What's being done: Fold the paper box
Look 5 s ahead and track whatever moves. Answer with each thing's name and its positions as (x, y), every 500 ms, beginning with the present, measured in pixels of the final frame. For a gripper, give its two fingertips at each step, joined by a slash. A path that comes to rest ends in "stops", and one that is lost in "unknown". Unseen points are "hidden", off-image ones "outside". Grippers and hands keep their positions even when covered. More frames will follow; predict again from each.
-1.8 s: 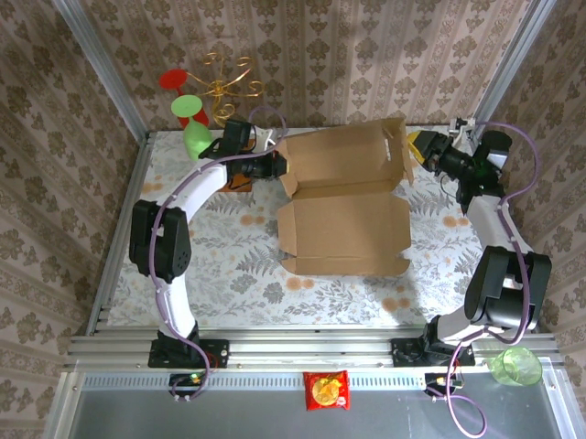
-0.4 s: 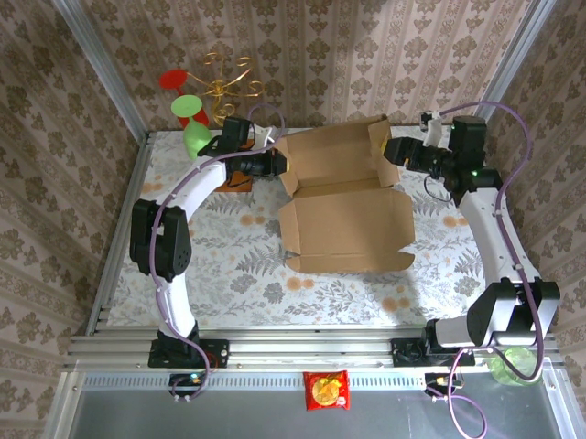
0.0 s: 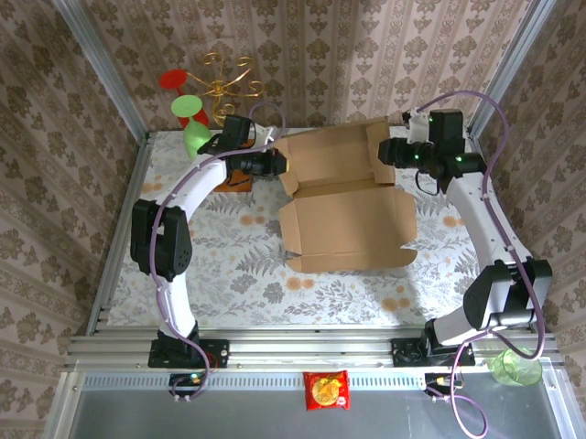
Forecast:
brown cardboard box: (345, 196) (346, 201) (347, 201) (349, 203) (350, 201) (347, 209) (343, 211) (342, 215) stops
robot's left gripper: (288, 168)/(289, 168) (289, 170)/(290, 170) (290, 170)/(291, 170) (293, 171)/(293, 171) (293, 169)/(294, 169) (293, 173)/(297, 174) (292, 171)/(297, 172) (294, 175)/(295, 175) (287, 178)/(298, 180) (282, 170)/(294, 171) (276, 174)/(288, 175)
robot's right gripper: (379, 148)/(391, 149) (385, 154)/(395, 153) (395, 155)/(395, 155) (393, 156)/(402, 155) (398, 159)/(399, 159) (396, 170)/(397, 170) (393, 172)/(395, 172) (392, 176)/(394, 176) stops

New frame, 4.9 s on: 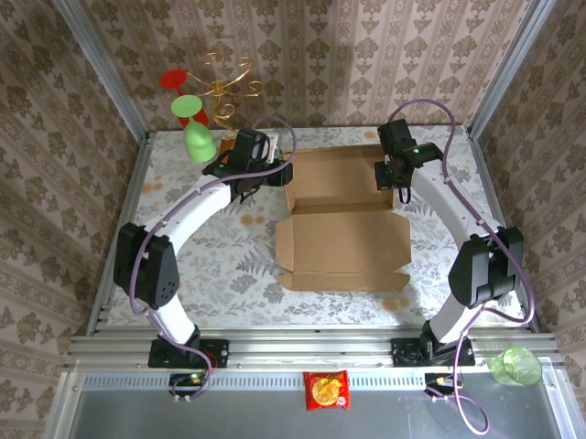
brown cardboard box: (342, 219) (357, 211) (378, 194) (393, 176) (389, 177) (373, 186) (338, 202) (304, 217) stops
robot's left gripper: (277, 170)/(289, 171) (272, 187)/(284, 188) (287, 207)/(300, 204) (313, 218)/(327, 210) (326, 204)/(336, 196) (327, 196)/(327, 195) (290, 186)/(290, 186) (286, 165)/(287, 165) (297, 167)/(297, 168) (301, 168)/(301, 169) (263, 144)/(276, 160)
robot's right gripper: (392, 178)/(393, 178) (401, 179)/(402, 179) (452, 190)/(453, 191) (455, 196)/(456, 197) (446, 199)/(447, 200) (431, 206)/(435, 211) (402, 192)/(417, 208) (388, 151)/(396, 156) (350, 173)/(362, 166) (348, 183)/(353, 179) (351, 180)/(351, 180)

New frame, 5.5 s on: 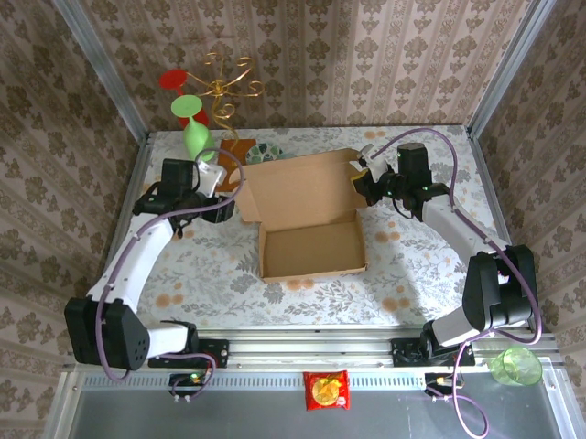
brown cardboard box: (304, 215) (306, 214) (309, 213) (318, 206) (328, 193) (331, 205) (334, 217) (339, 225) stops
robot's left gripper: (214, 200)/(231, 205) (229, 191)/(244, 196) (252, 190)/(255, 191) (264, 178)/(264, 178) (276, 169)/(277, 169) (282, 180)/(283, 180) (286, 191)/(286, 191) (290, 200)/(290, 200) (291, 201)/(292, 201) (293, 202)/(293, 202) (285, 209)/(294, 210)
robot's right gripper: (353, 179)/(353, 179) (353, 179)/(354, 179) (355, 176)/(355, 176) (361, 171)/(362, 170) (372, 165)/(372, 165) (374, 181)/(377, 181) (376, 191)/(382, 192) (379, 207)/(391, 212) (390, 199)/(398, 212) (364, 199)/(365, 210) (365, 214)/(365, 214)

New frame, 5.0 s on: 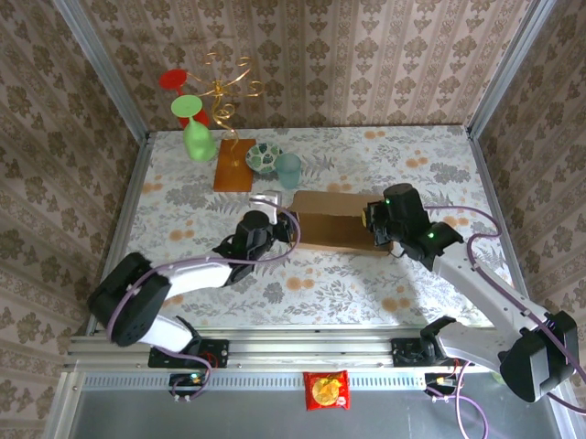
robot's left gripper: (286, 209)/(295, 210) (263, 231)/(272, 231) (276, 219)/(286, 216) (298, 229)/(308, 226) (301, 231)/(307, 229) (306, 230)/(306, 230) (296, 228)/(296, 228) (290, 227)/(290, 227) (290, 227)/(290, 227) (285, 222)/(285, 222) (272, 214)/(279, 211)
robot's right gripper: (365, 214)/(365, 214) (366, 228)/(366, 228) (374, 243)/(374, 243) (377, 246)/(377, 247) (377, 247)/(379, 250) (377, 244)/(383, 255) (393, 206)/(413, 225) (386, 217)/(403, 236) (377, 223)/(389, 243) (363, 214)/(369, 230) (364, 209)/(366, 223)

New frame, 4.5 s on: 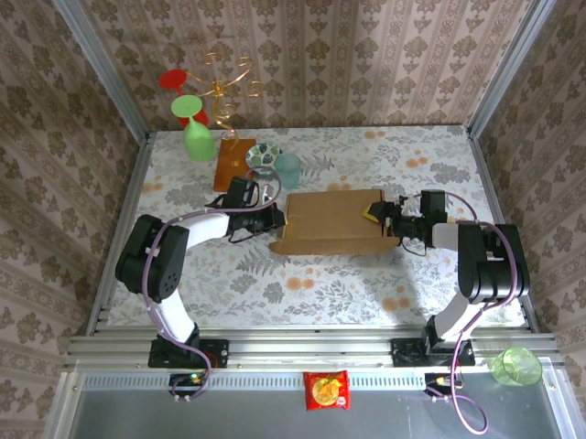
brown cardboard box: (334, 222) (333, 216) (332, 216) (332, 221) (331, 221) (334, 217) (339, 213) (340, 211) (339, 209) (339, 207) (338, 202)
robot's left gripper: (285, 222)/(285, 222) (271, 213)/(279, 210) (254, 197)/(264, 198) (252, 219)/(266, 227) (269, 221)/(283, 228) (282, 212)/(290, 215) (286, 207)/(291, 209) (290, 203)/(293, 203) stops
robot's right gripper: (363, 214)/(369, 230) (364, 209)/(366, 223) (368, 209)/(369, 225) (368, 216)/(369, 233) (367, 218)/(368, 235) (369, 219)/(369, 235) (369, 215)/(370, 238) (379, 205)/(382, 232) (396, 196)/(406, 221) (400, 188)/(413, 194) (394, 197)/(404, 196)

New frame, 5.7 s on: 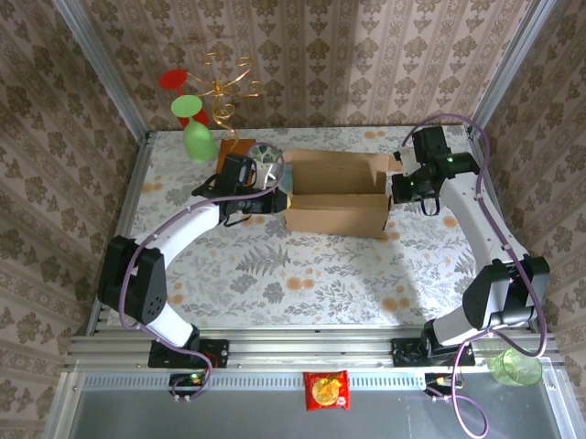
robot's right gripper: (397, 194)/(397, 194) (403, 191)/(406, 191) (398, 162)/(410, 164) (393, 154)/(404, 155) (390, 154)/(396, 155) (393, 147)/(402, 150) (347, 130)/(354, 145) (353, 137)/(353, 155) (354, 154)/(353, 167) (356, 162)/(356, 165) (356, 173)/(356, 173)

